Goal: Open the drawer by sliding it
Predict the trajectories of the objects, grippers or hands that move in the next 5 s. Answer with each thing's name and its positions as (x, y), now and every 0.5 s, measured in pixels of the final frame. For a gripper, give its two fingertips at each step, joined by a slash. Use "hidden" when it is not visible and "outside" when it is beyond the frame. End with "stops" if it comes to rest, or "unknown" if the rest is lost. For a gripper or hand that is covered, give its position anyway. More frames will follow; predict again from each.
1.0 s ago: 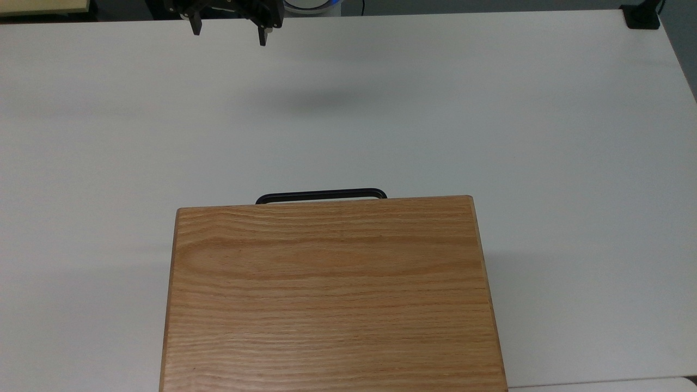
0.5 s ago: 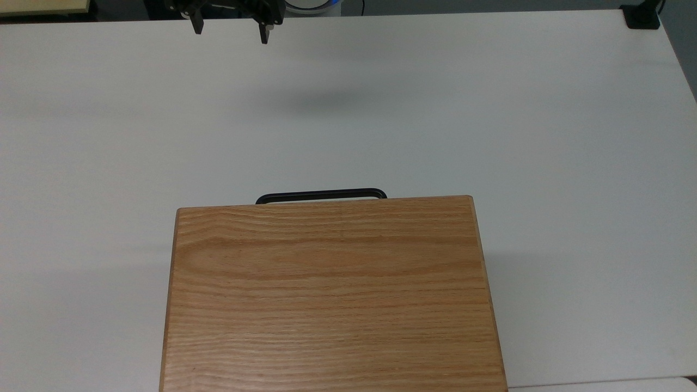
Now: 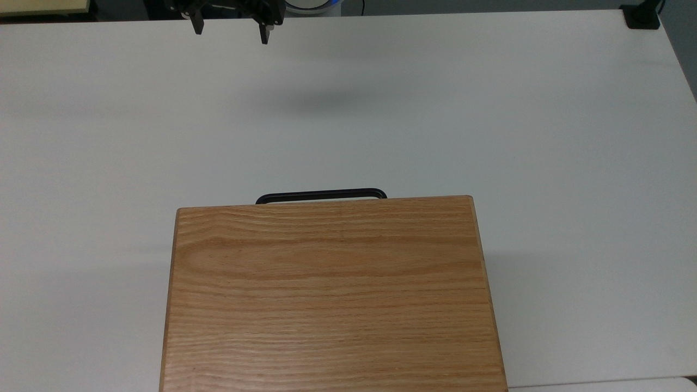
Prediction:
wooden drawer with black handle: (329, 298) (329, 298) (329, 298) (329, 298) (329, 298) (329, 296) (328, 289) (326, 261) (322, 201) (319, 153) (319, 128)
gripper: (207, 30)/(265, 39) (217, 36)/(275, 43) (239, 75)/(278, 102) (294, 127)/(302, 159) (312, 171)/(314, 191) (316, 187)/(318, 202) (316, 192)/(316, 198) (314, 170)/(315, 176) (310, 94)/(312, 99) (305, 66)/(308, 71) (301, 28)/(320, 44)

